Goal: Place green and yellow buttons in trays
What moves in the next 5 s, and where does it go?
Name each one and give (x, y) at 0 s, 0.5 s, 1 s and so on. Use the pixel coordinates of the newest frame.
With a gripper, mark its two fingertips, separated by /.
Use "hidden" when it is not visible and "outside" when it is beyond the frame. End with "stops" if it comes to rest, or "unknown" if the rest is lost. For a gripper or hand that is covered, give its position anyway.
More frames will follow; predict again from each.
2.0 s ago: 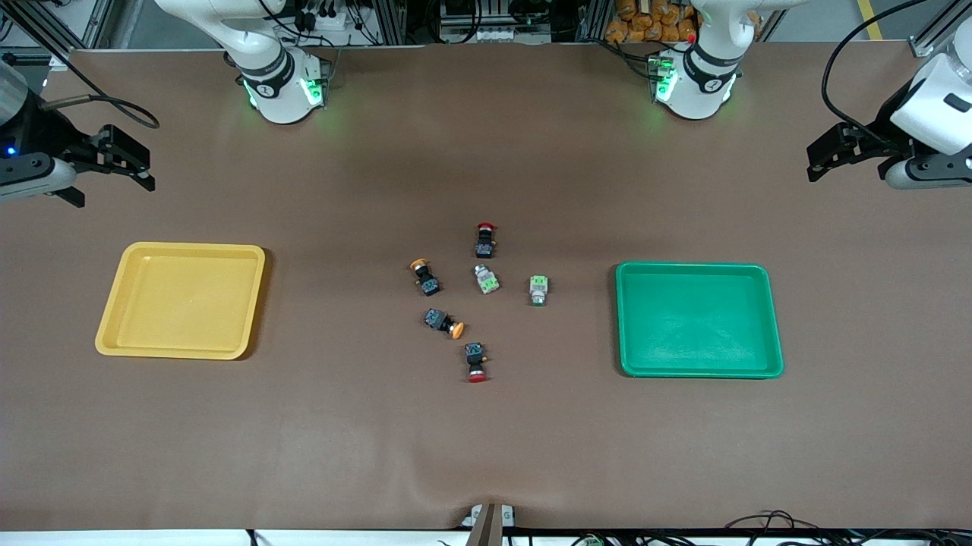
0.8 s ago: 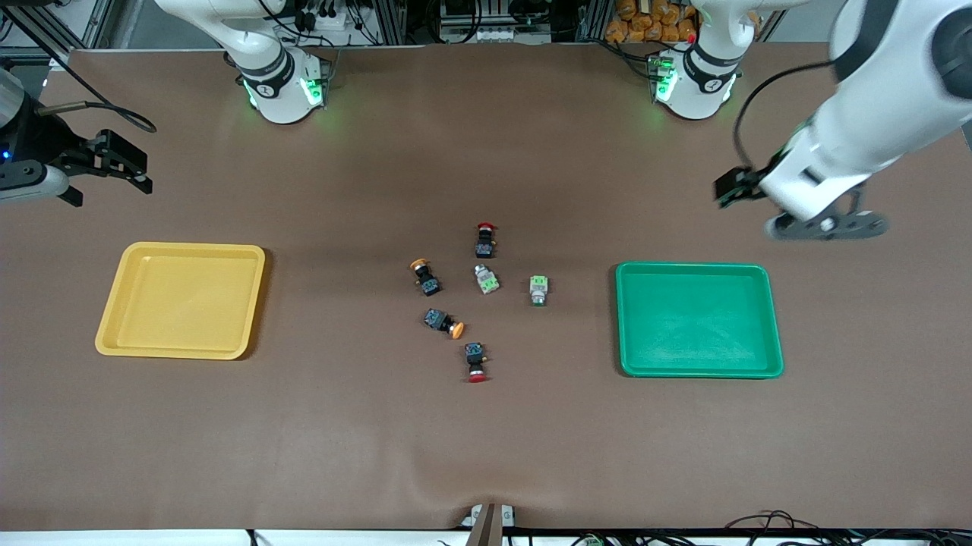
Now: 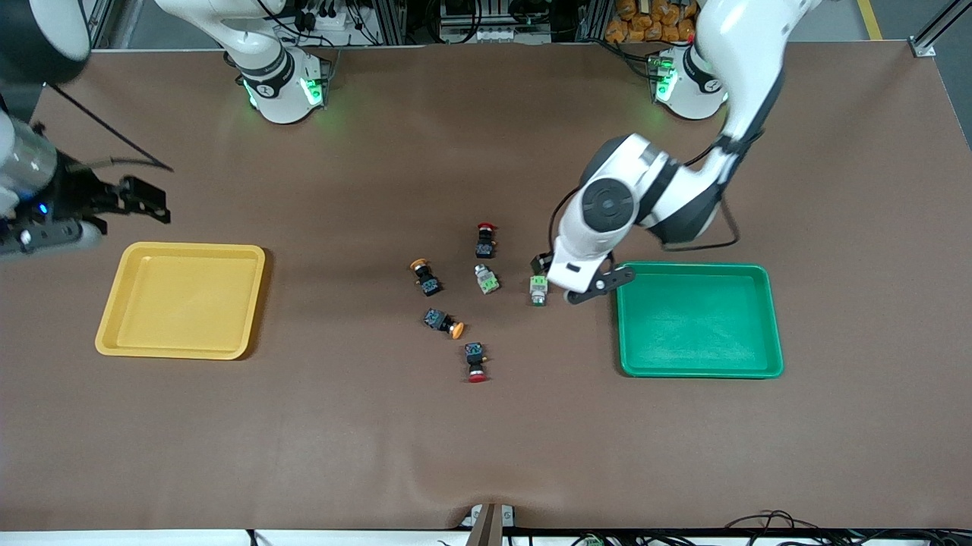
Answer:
green button with white body: (538, 290) (538, 290) hidden hidden hidden hidden hidden (694, 325) hidden (694, 325) (694, 325)
robot's left gripper: (547, 269)/(586, 252) (528, 294)/(555, 267) (533, 302)/(547, 267) (541, 305)/(548, 269) (539, 305)/(544, 278) (583, 333)/(590, 307) (672, 348)/(684, 323) (695, 345)/(716, 313) (631, 326)/(657, 296) (538, 296)/(568, 270) (508, 289)/(534, 269)
robot's right gripper: (110, 230)/(168, 220) (115, 253)/(170, 244) (126, 267)/(181, 258) (204, 281)/(255, 274) (271, 285)/(319, 274) (329, 286)/(375, 276) (371, 282)/(413, 271) (389, 281)/(429, 270) (403, 283)/(441, 272) (411, 284)/(447, 272) (414, 285)/(432, 279)

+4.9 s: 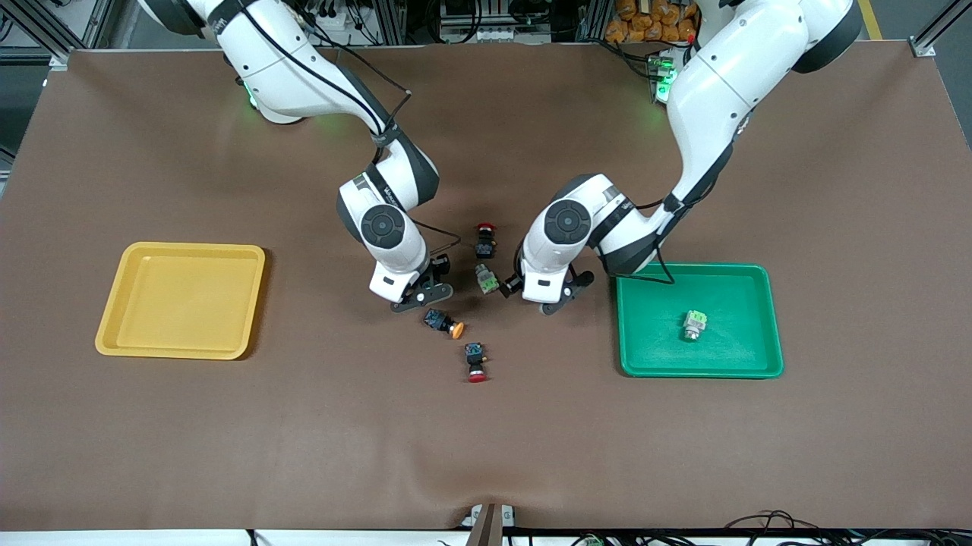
green button with white body: (486, 279) hidden hidden hidden hidden hidden (685, 302) (685, 302) (674, 302) (671, 306) (669, 309)
yellow button with black body: (425, 278) (391, 278) (354, 279) (300, 283) (234, 283) (204, 283) (177, 282) (161, 285) stops
robot's left gripper: (511, 290)/(538, 269) (489, 287)/(513, 268) (476, 284)/(498, 266) (483, 289)/(496, 279) (576, 319)/(589, 306) (662, 312)/(676, 300) (683, 305)/(698, 294) (683, 307)/(697, 297) (670, 307)/(684, 297) (658, 313)/(682, 298) (681, 326)/(723, 310)
robot's right gripper: (414, 286)/(436, 278) (389, 281)/(407, 276) (345, 281)/(365, 277) (295, 286)/(315, 284) (229, 286)/(249, 286) (193, 281)/(213, 281) (174, 284)/(192, 283) (158, 289)/(174, 286) (164, 288)/(181, 285) (148, 290)/(182, 282) (153, 294)/(187, 282)

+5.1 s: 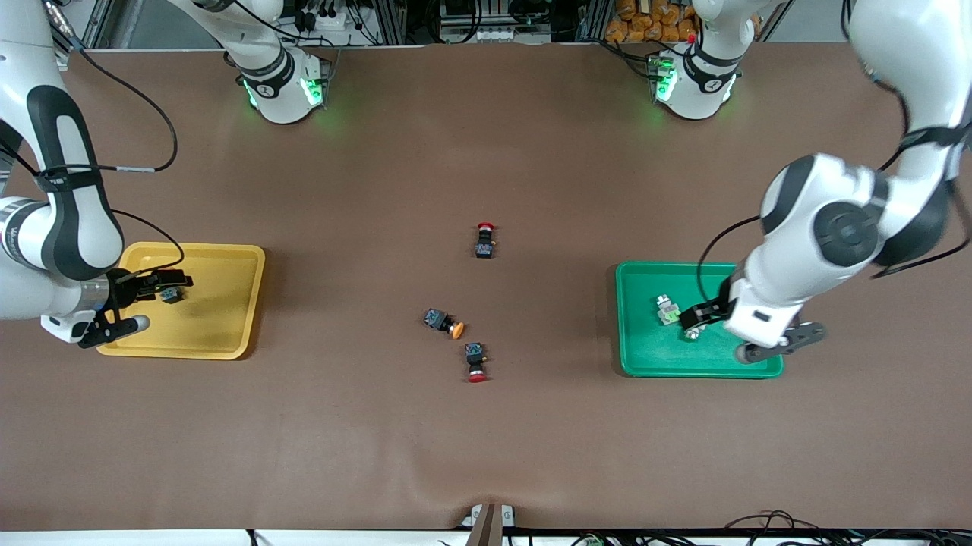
robot's left gripper: (690, 326)/(734, 310) (744, 289)/(799, 272) (782, 264)/(843, 250) (819, 249)/(882, 231) (845, 228)/(905, 215) (836, 215)/(898, 204) (844, 202)/(908, 191) (842, 202)/(906, 191) (838, 199)/(901, 189) stops
robot's right gripper: (155, 294)/(189, 281) (189, 287)/(228, 281) (258, 273)/(300, 283) (308, 272)/(344, 298) (376, 272)/(396, 310) (411, 286)/(419, 327) (423, 287)/(433, 326) (420, 292)/(426, 332) (421, 291)/(424, 332) (428, 297)/(424, 337) (432, 299)/(426, 338)

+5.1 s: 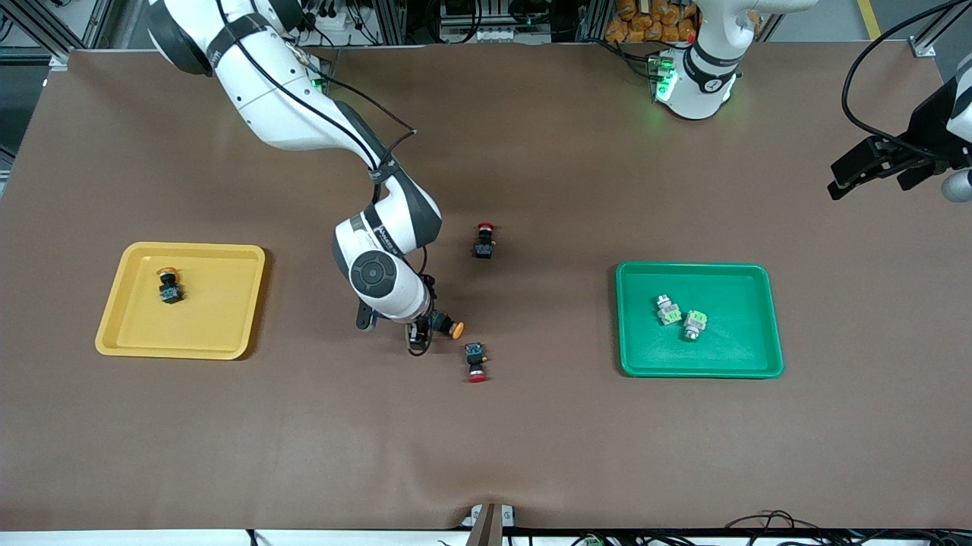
yellow button with black body: (443, 323) (443, 323) (445, 324) (444, 327) (427, 322) (396, 313) (358, 301) (300, 293) (250, 292) (229, 293) (221, 292)
robot's right gripper: (432, 299)/(427, 338) (438, 304)/(434, 334) (438, 312)/(436, 330) (439, 315)/(437, 334) (416, 314)/(417, 333) (383, 306)/(389, 325) (343, 293)/(354, 309) (282, 297)/(299, 306) (238, 298)/(256, 303) (221, 297)/(239, 299) (208, 298)/(225, 297)

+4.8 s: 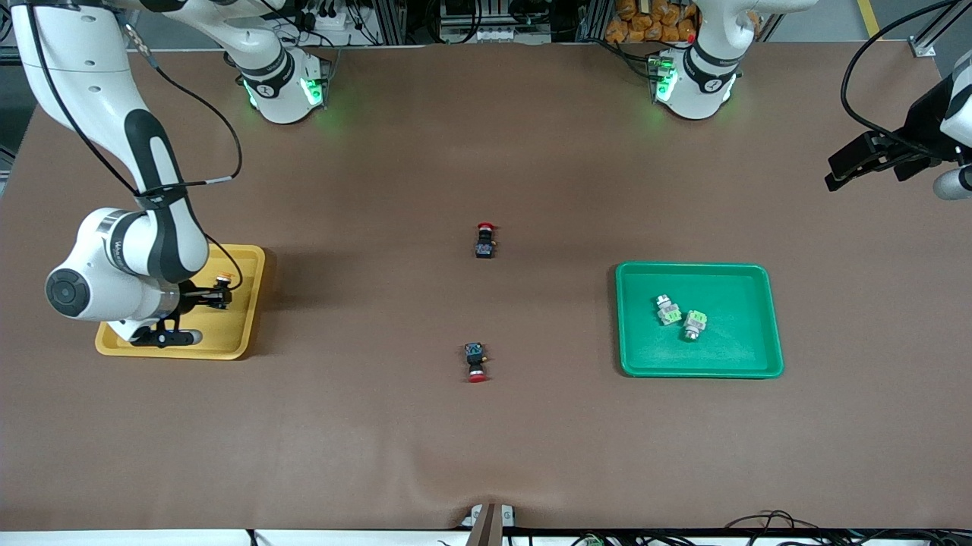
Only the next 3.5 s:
robot's left gripper: (832, 187)/(895, 176) (822, 185)/(885, 176) (815, 183)/(879, 181) (826, 168)/(892, 166) (827, 161)/(892, 158) (829, 161)/(894, 158) (831, 161)/(897, 158) (841, 161)/(909, 157)
robot's right gripper: (211, 297)/(228, 297) (211, 297)/(229, 297) (184, 309)/(224, 307) (157, 324)/(201, 319) (110, 315)/(162, 310) (58, 266)/(117, 259) (46, 216)/(107, 223) (82, 204)/(144, 209)

